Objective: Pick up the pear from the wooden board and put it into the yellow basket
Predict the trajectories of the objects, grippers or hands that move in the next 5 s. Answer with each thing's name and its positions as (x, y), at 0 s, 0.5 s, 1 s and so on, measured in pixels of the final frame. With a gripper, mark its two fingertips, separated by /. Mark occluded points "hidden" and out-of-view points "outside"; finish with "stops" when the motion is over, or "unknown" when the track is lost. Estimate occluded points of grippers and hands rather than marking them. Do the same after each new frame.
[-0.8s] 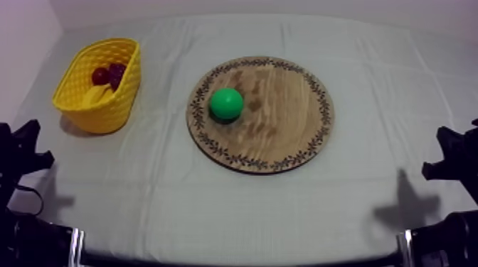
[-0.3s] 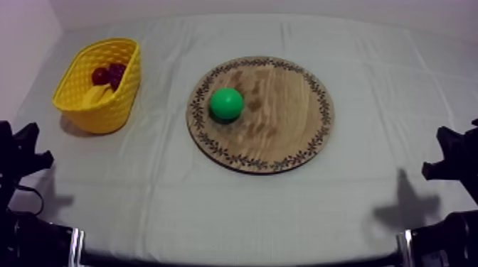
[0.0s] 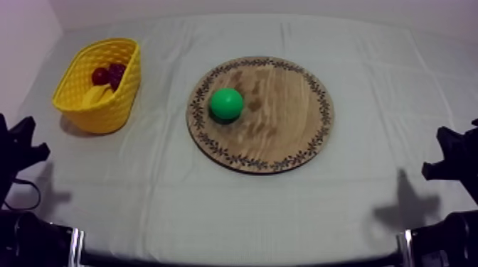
robot's left gripper: (34, 123)/(34, 123) (17, 78)/(17, 78) (28, 2)/(28, 2) outside (181, 14)/(181, 14) (204, 44)/(204, 45) (179, 34)/(210, 67) (176, 48)/(203, 84) (193, 65)/(217, 99) (207, 78)/(225, 112) (215, 90)/(230, 123)

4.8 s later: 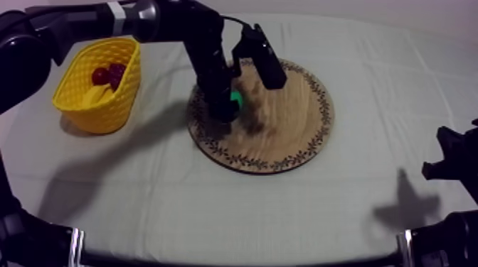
green pear: (226, 102) (224, 93) (222, 83) (171, 64) (117, 41) (96, 31) (96, 50) (96, 76) (104, 107) (103, 106) (102, 104)
robot's left gripper: (212, 86)/(227, 120) (217, 93)/(231, 122) (215, 86)/(228, 109) (166, 54)/(184, 76) (104, 43)/(126, 60) (88, 36)/(113, 46) (88, 58)/(115, 60) (80, 60)/(109, 59) (69, 56)/(111, 56) (69, 31)/(83, 30) (43, 33)/(43, 33)

